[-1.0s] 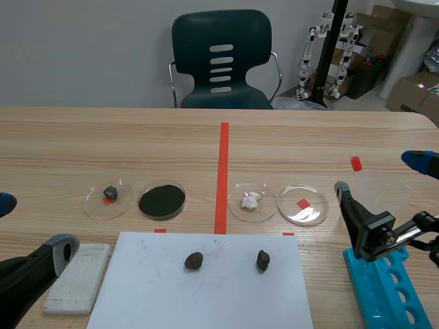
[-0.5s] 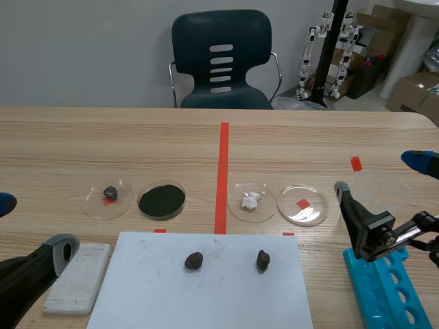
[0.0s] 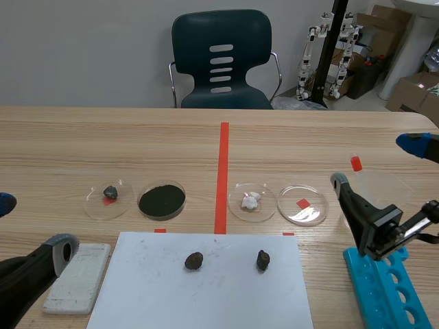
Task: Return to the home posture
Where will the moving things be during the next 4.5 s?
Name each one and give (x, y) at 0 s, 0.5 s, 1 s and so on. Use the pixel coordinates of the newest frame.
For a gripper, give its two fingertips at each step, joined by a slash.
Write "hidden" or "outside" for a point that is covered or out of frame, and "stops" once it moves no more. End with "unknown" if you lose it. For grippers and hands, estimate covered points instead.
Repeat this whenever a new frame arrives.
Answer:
robot's right gripper: (341, 174)/(405, 139) (319, 213)/(370, 148) (322, 273)/(367, 190) (323, 288)/(366, 200) (323, 288)/(366, 200) (323, 285)/(367, 196) stops

